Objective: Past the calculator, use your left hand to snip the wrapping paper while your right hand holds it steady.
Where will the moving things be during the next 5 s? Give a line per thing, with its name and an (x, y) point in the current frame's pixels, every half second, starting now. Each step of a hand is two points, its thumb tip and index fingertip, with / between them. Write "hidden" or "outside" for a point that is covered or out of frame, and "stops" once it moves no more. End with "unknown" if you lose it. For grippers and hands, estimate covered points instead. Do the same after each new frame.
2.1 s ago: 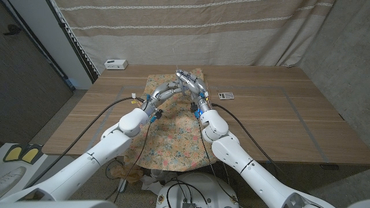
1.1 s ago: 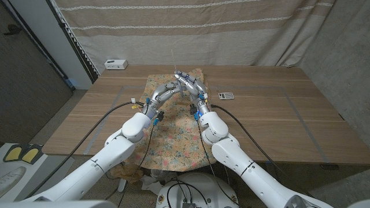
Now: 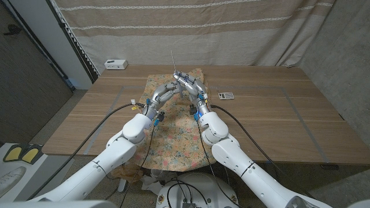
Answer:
left robot hand: (182, 88)/(183, 82) (181, 87)/(182, 81) (180, 87)/(182, 81) (180, 86)/(182, 80) (178, 84)/(182, 80) (176, 83)/(181, 79) (176, 83)/(181, 79) (175, 82)/(181, 78) stops
right robot hand: (175, 75)/(176, 72) (173, 76)/(175, 72) (173, 77)/(175, 73) (174, 76)/(177, 73) (175, 75)/(179, 71) (175, 73)/(180, 68) (178, 71)/(181, 68) (181, 71)/(183, 68) (182, 72)/(185, 69) (187, 72)/(191, 69) (193, 73)/(197, 70)

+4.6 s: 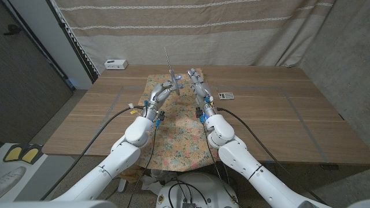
grey-handled scissors: (173, 75) (174, 74) (175, 73) (176, 72) (175, 72) (174, 71) (173, 70) (171, 67) stops
left robot hand: (173, 81)/(180, 77) (173, 81)/(181, 78) (174, 81)/(182, 79) (175, 81)/(182, 79) (175, 81)/(183, 79) (175, 81)/(183, 77) (175, 79)/(183, 75) (175, 74)/(183, 72) (175, 71)/(183, 69) stops
right robot hand: (188, 72)/(192, 69) (194, 73)/(198, 70) (197, 73)/(200, 71) (196, 73)/(200, 71) (196, 73)/(199, 71) (195, 73)/(199, 71) (195, 73)/(199, 71) (196, 72)/(200, 70) (198, 72)/(202, 70) stops

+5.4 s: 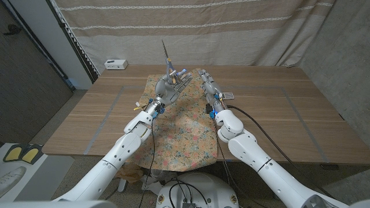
grey-handled scissors: (170, 66) (170, 67) (171, 68) (171, 69) (171, 69) (171, 70) (171, 69) (166, 72) (165, 72) (164, 75) (164, 76)

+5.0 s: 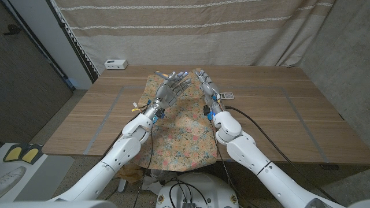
grey-handled scissors: (164, 76) (165, 77) (166, 77) (166, 78) (165, 78) (164, 78) (165, 77) (165, 76) (165, 76) (167, 76) (171, 77)
left robot hand: (175, 73)/(183, 73) (176, 75)/(183, 75) (176, 75)/(183, 75) (176, 75)/(182, 76) (175, 74)/(182, 76) (173, 74)/(182, 76) (171, 73)/(182, 75) (170, 71)/(183, 73) (172, 71)/(186, 73) (175, 72)/(188, 74) (179, 74)/(191, 76)
right robot hand: (195, 72)/(201, 70) (197, 72)/(202, 70) (197, 72)/(203, 70) (198, 71)/(204, 69) (200, 70)/(206, 68) (203, 67)/(210, 64) (205, 65)/(211, 62) (205, 63)/(212, 60) (206, 61)/(214, 58) stops

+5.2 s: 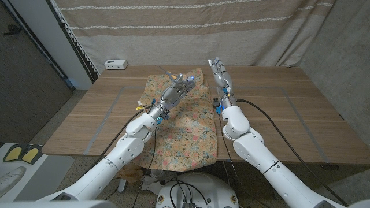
grey-handled scissors: (173, 77) (173, 77) (174, 75) (175, 73) (175, 73) (174, 73) (173, 73) (171, 73) (167, 72) (164, 72) (163, 75)
left robot hand: (180, 75)/(192, 77) (181, 75)/(192, 77) (181, 75)/(191, 77) (181, 75)/(191, 78) (179, 75)/(190, 79) (174, 75)/(190, 80) (170, 74)/(190, 80) (167, 74)/(188, 80) (163, 74)/(185, 80) (158, 74)/(182, 81) (157, 76)/(181, 84)
right robot hand: (209, 61)/(217, 58) (210, 60)/(217, 58) (210, 60)/(217, 58) (210, 60)/(218, 57) (210, 58)/(219, 55) (210, 55)/(219, 52) (210, 53)/(220, 49) (210, 54)/(220, 50) (210, 56)/(220, 54) (210, 59)/(220, 57) (208, 62)/(216, 59)

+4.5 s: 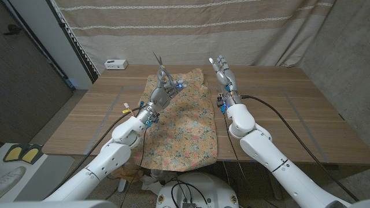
grey-handled scissors: (164, 72) (163, 75) (162, 78) (161, 80) (159, 82) (158, 82) (158, 82) (159, 81) (160, 81) stops
left robot hand: (158, 74)/(182, 81) (157, 76)/(181, 84) (156, 78)/(180, 86) (155, 80)/(180, 88) (154, 82)/(179, 90) (153, 83)/(178, 91) (154, 83)/(178, 92) (156, 83)/(178, 92) (156, 83)/(178, 92) stops
right robot hand: (210, 59)/(220, 57) (208, 62)/(216, 59) (205, 66)/(213, 60) (200, 70)/(208, 63) (192, 78)/(201, 68) (184, 88)/(195, 74) (180, 94)/(193, 79) (179, 99)/(192, 83) (179, 102)/(192, 86) (180, 106)/(192, 89) (180, 109)/(190, 92)

